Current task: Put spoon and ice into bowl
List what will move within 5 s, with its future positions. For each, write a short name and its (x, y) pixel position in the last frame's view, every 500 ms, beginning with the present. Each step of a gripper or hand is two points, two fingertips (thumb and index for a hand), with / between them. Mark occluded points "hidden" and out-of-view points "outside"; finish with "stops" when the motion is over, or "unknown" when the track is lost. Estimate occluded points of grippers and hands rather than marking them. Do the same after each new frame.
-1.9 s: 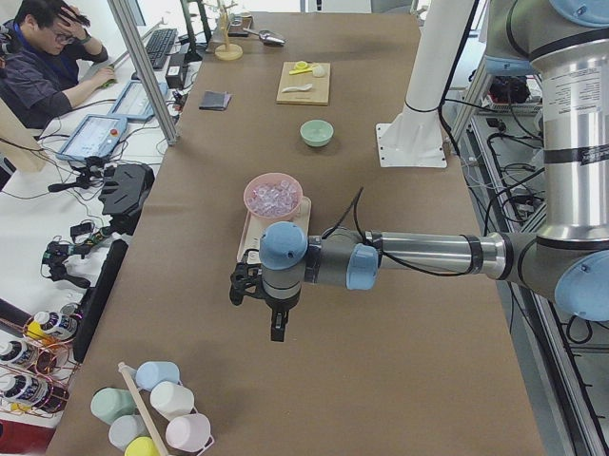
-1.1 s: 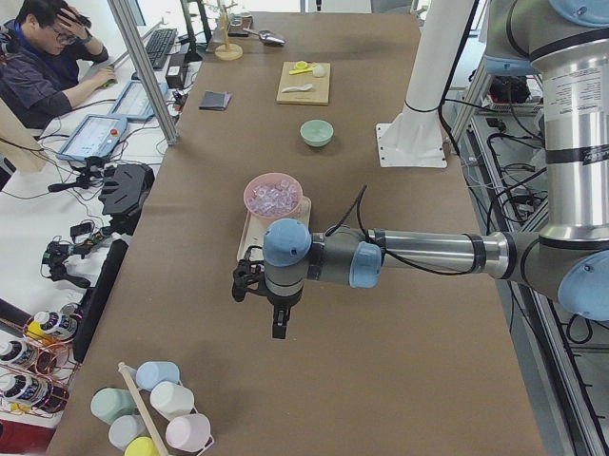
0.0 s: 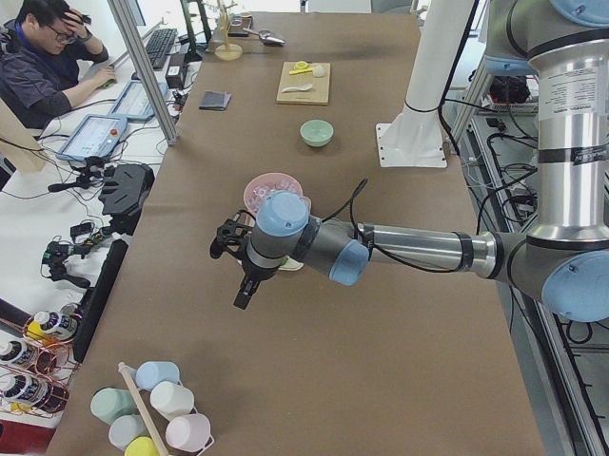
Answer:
robot's left gripper: (241, 302)/(257, 271) (231, 280)/(250, 253) (240, 238)/(256, 213) (249, 206)/(261, 182) (259, 201)/(268, 179) (264, 203)/(272, 185) (266, 206)/(273, 190) (266, 206)/(272, 192) (264, 206)/(271, 192) (265, 203)/(269, 195) (265, 199)/(268, 193)
robot's right gripper: (303, 6)/outside (301, 8)/outside (295, 22)/(291, 15) (292, 35)/(290, 28) (291, 48)/(291, 40) (291, 53)/(291, 45) stops

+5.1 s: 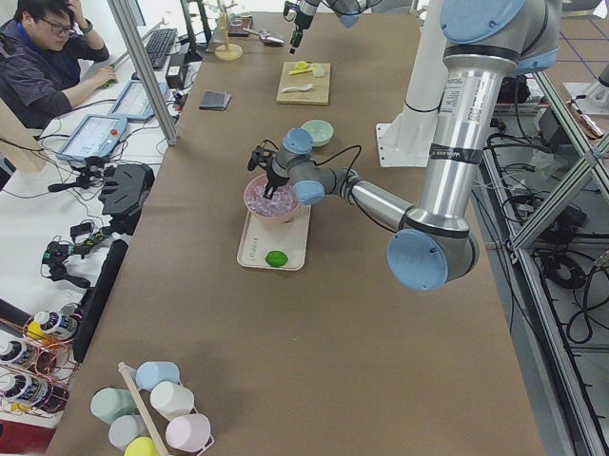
clear ice cube: (263, 193) (264, 181) (271, 167) (289, 150) (308, 132) (316, 127) (317, 132) stops
hand on the left: (72, 14)/(67, 4) (73, 49)/(68, 50) (76, 72)/(70, 80) (81, 71)/(74, 78) (85, 70)/(79, 75) stops
robot's left gripper: (265, 197)/(268, 192) (266, 190)/(269, 185) (270, 169)/(272, 163) (288, 143)/(289, 137) (315, 129)/(316, 123) (319, 131)/(320, 125) (318, 132)/(321, 116) (294, 132)/(299, 112) (255, 179)/(267, 159) (233, 241)/(253, 220) (233, 249)/(253, 228)
robot's right gripper: (291, 54)/(292, 46) (291, 54)/(291, 45) (291, 54)/(292, 46) (291, 54)/(292, 46) (291, 54)/(292, 46) (292, 55)/(292, 47) (292, 56)/(292, 47) (292, 60)/(292, 51) (296, 74)/(295, 64) (295, 90)/(293, 80) (295, 94)/(294, 86)

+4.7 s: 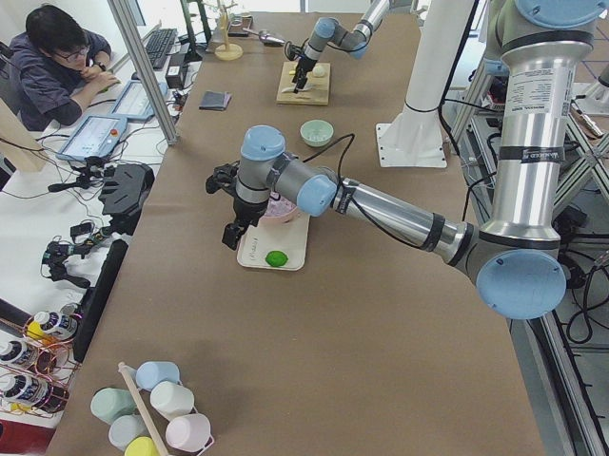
white spoon: (298, 88) (298, 89) (298, 90) (300, 96) (304, 107) (309, 117) (313, 127) stops
robot's left gripper: (233, 248)/(253, 227) (233, 249)/(253, 228) (233, 251)/(253, 230) (233, 253)/(253, 231) (232, 253)/(252, 232) (232, 254)/(252, 232) (232, 254)/(251, 232) (231, 254)/(251, 232) (240, 261)/(258, 236) (262, 303)/(277, 274) (271, 316)/(284, 285)
robot's right gripper: (295, 93)/(293, 83) (294, 94)/(294, 88) (293, 92)/(293, 92) (291, 96)/(291, 95) (301, 111)/(302, 111) (308, 119)/(308, 118) (304, 120)/(308, 114) (295, 109)/(299, 98) (281, 82)/(282, 70) (277, 47)/(274, 37) (286, 22)/(280, 12)

